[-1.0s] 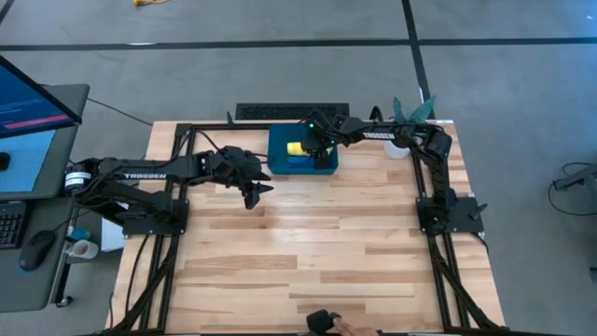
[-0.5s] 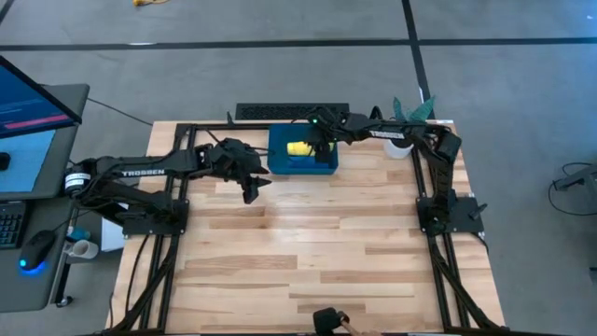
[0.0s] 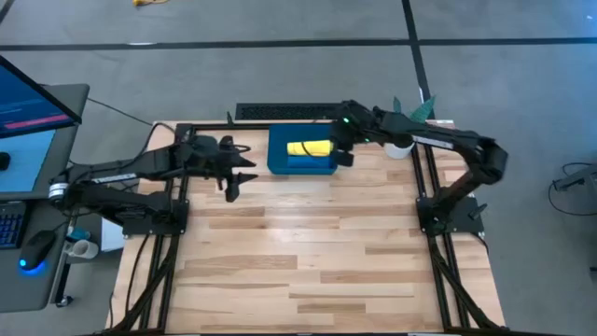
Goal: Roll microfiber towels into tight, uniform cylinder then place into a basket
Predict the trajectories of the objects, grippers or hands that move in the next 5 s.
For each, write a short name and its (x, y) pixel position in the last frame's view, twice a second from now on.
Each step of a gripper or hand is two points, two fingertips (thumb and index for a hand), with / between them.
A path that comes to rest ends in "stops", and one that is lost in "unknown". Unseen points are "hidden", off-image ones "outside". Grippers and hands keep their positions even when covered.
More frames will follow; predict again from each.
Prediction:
robot's left gripper: (257, 166)/(259, 175) (250, 180)/(251, 189) (241, 186)/(242, 195) (233, 184)/(233, 193) (233, 187)/(232, 196) (232, 186)/(232, 196) (232, 191)/(232, 191) stops
robot's right gripper: (330, 140)/(331, 133) (343, 168)/(344, 165) (359, 179)/(359, 176) (369, 186)/(369, 182) (372, 192)/(372, 188) (374, 192)/(374, 189) (373, 189)/(373, 186) stops

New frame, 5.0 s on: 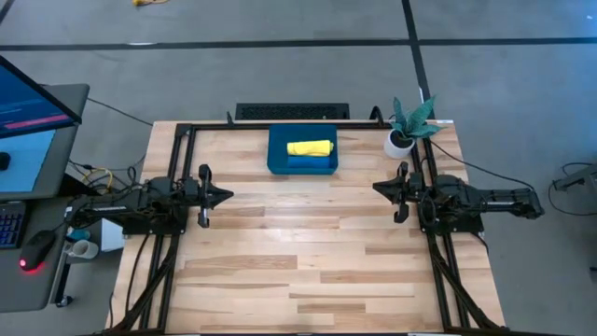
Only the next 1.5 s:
human hand: outside outside (2, 259)/(21, 245) (16, 250)/(31, 238)

